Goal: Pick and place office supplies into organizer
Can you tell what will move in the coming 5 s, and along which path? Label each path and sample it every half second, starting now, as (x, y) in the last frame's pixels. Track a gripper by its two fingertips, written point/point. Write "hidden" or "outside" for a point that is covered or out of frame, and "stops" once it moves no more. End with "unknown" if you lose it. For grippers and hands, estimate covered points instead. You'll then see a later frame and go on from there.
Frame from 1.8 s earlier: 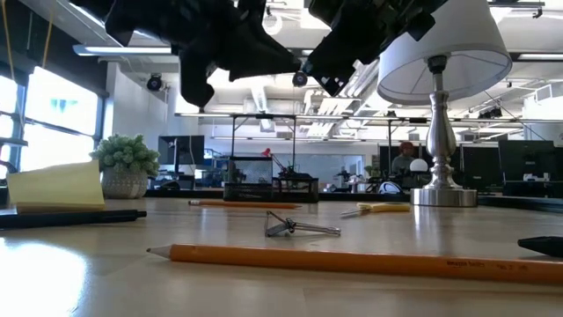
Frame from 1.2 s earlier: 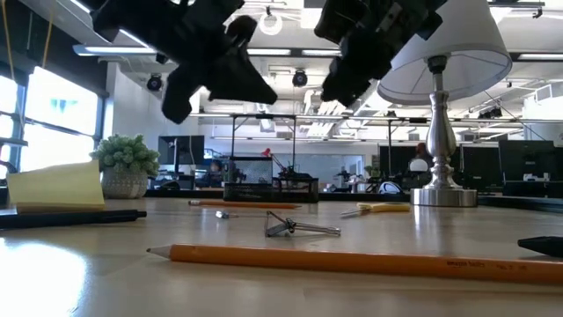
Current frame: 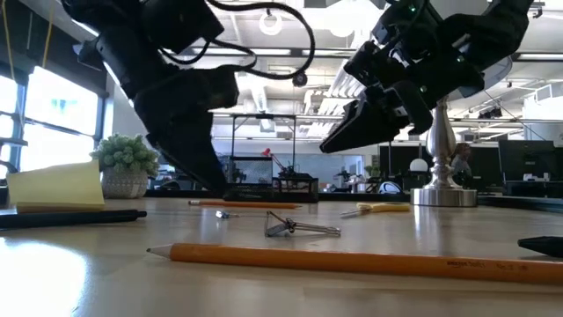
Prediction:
small metal binder clip: (225, 215) (225, 215) (225, 215) (225, 215) (226, 214) (246, 179) (255, 154) (247, 156) (251, 160) hidden hidden
robot's left gripper: (226, 196)/(229, 195) (232, 204)/(235, 208) (227, 218)/(231, 223) (227, 221)/(228, 223) (233, 212)/(233, 215) (254, 181)/(255, 183) (251, 147)/(251, 148) (244, 149)/(245, 150) (246, 154)/(247, 156) (243, 153)/(249, 157) (254, 160)/(257, 163)
robot's right gripper: (325, 149)/(321, 149) (327, 154)/(324, 153) (329, 156)/(326, 155) (329, 156)/(326, 155) (329, 156)/(326, 155) (331, 159)/(327, 158) (332, 162)/(329, 160) (327, 155)/(324, 154) stops

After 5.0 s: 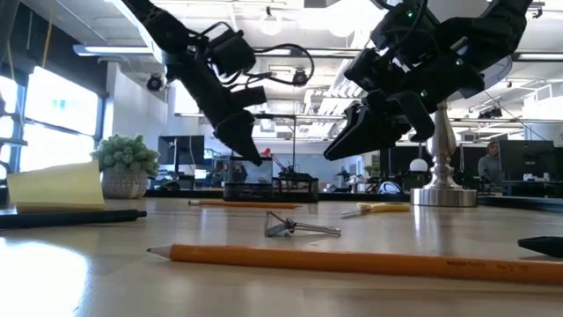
orange pencil with eraser: (245, 204) (245, 204) (245, 204) (245, 204) (245, 204) (245, 204) (245, 204) (244, 204) (244, 204) (244, 200) (253, 148)
robot's left gripper: (254, 160)/(257, 163) (228, 180)/(228, 181) (245, 113)/(245, 113) (243, 94)/(243, 94) (222, 93)/(222, 93) (221, 96)/(221, 96) (221, 97)/(220, 97) (218, 103)/(218, 103) (218, 105)/(218, 105) (218, 105)/(218, 105) (220, 77)/(220, 76)
robot's right gripper: (328, 157)/(325, 156) (326, 158)/(324, 157) (308, 154)/(308, 154) (250, 150)/(251, 149) (234, 175)/(235, 174) (248, 195)/(249, 194) (250, 198)/(252, 196) (250, 199)/(251, 197) (261, 208)/(262, 207) (259, 204)/(259, 204) (254, 150)/(254, 150)

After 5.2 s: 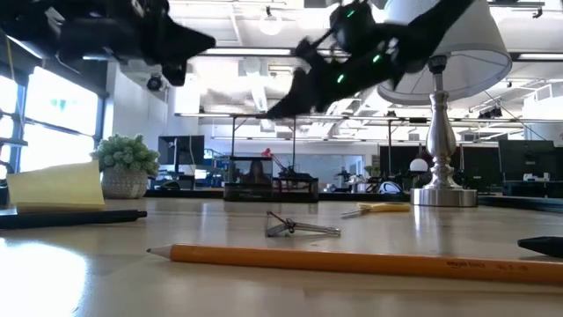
orange pencil with eraser: (259, 115) (259, 169) (253, 208) (243, 212) (238, 213) (237, 213) (234, 212) (241, 213) (270, 162) (313, 77) hidden
robot's left gripper: (216, 43)/(216, 43) (230, 42)/(230, 32) (259, 43)/(265, 29) (239, 36)/(239, 27) (227, 22)/(226, 18) outside outside outside outside outside outside
robot's right gripper: (271, 108)/(271, 108) (318, 55)/(318, 55) (316, 88)/(316, 88) (259, 157)/(260, 159) (253, 164)/(256, 164) (270, 201)/(273, 201) (273, 222)/(277, 220) (284, 227)/(289, 225) (285, 224)/(286, 223) (324, 76)/(324, 77) outside

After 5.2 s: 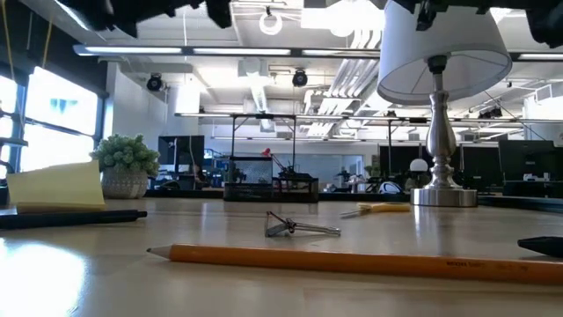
orange pencil with eraser: hidden hidden hidden hidden (319, 4) (307, 21) (296, 58) (276, 76) (248, 100) (238, 117) (233, 131)
robot's left gripper: outside outside outside outside outside outside (288, 38)/(288, 38) (272, 60)/(272, 60) (242, 80)/(242, 80) (234, 98)/(234, 98) (232, 109)/(233, 109)
robot's right gripper: outside outside outside (333, 2)/(333, 3) (332, 6)/(332, 8) (328, 32)/(329, 36) (327, 57)/(328, 64) (329, 76)/(331, 82) (330, 88)/(332, 92) (328, 92)/(330, 97) (328, 92)/(331, 97)

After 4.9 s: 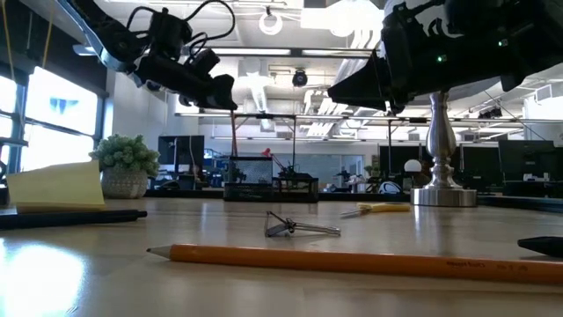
orange pencil with eraser: (233, 129) (232, 139) (232, 149) (231, 155) stops
robot's left gripper: (232, 106)/(233, 106) (237, 117)/(237, 117) (232, 129)/(234, 129) (231, 128)/(236, 127) (241, 93)/(244, 90) (250, 43)/(251, 38) (253, 43)/(252, 35) (189, 114)/(189, 109) (132, 151)/(134, 143) (83, 219)/(85, 215) (81, 229)/(83, 228)
robot's right gripper: (328, 92)/(331, 97) (328, 94)/(332, 99) (328, 95)/(332, 100) (329, 103)/(333, 107) (329, 103)/(333, 108) (327, 126)/(329, 132) (318, 130)/(318, 135) (322, 108)/(319, 109) (330, 133)/(328, 129) (321, 142)/(320, 138) (321, 142)/(320, 140)

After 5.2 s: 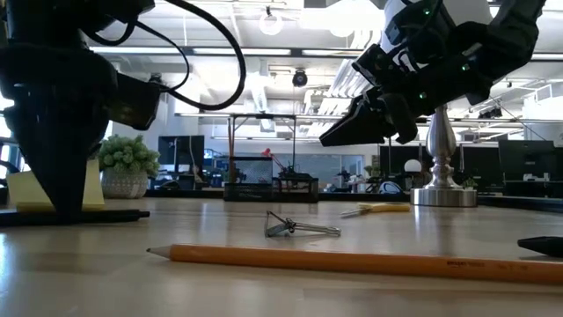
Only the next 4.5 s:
orange pencil with eraser: (231, 155) (231, 155) (231, 155) (231, 155) (231, 155) (231, 155) (233, 156) (237, 157) (246, 161) (256, 166)
black pen: (70, 217) (121, 166) (265, 46) (258, 60) (249, 77) (243, 100) (246, 116) (253, 114) (252, 120) (250, 127)
robot's left gripper: (82, 229)/(82, 229) (172, 165)/(172, 165) (272, 39)/(272, 39) (276, 34)/(276, 34) (245, 66)/(245, 66) (237, 85)/(238, 85) (240, 112)/(241, 112) (249, 110)/(249, 110) (243, 98)/(243, 98) (243, 113)/(243, 113)
robot's right gripper: (321, 142)/(320, 140) (323, 147)/(322, 144) (323, 118)/(323, 117) (320, 73)/(321, 75) (318, 61)/(321, 64) (320, 67)/(323, 71) (320, 68)/(324, 72) (321, 70)/(324, 75) stops

